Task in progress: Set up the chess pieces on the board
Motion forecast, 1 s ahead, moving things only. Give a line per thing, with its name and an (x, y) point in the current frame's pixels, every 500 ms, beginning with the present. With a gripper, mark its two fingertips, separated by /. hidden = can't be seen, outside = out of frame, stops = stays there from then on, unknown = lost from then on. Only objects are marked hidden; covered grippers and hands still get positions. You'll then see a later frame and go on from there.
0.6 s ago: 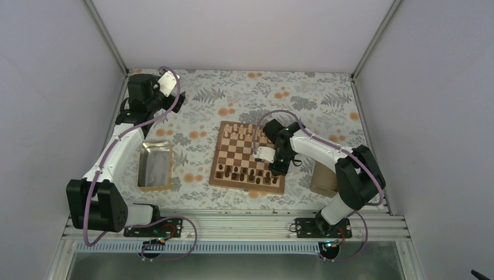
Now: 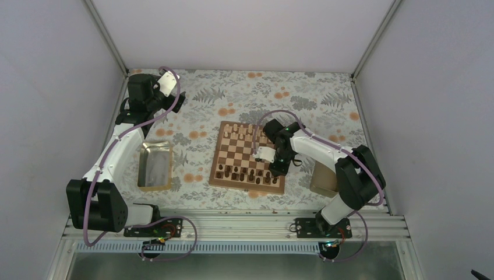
robot's right gripper: (274, 175)/(276, 171) (274, 167)/(277, 157) (278, 107)/(299, 89)

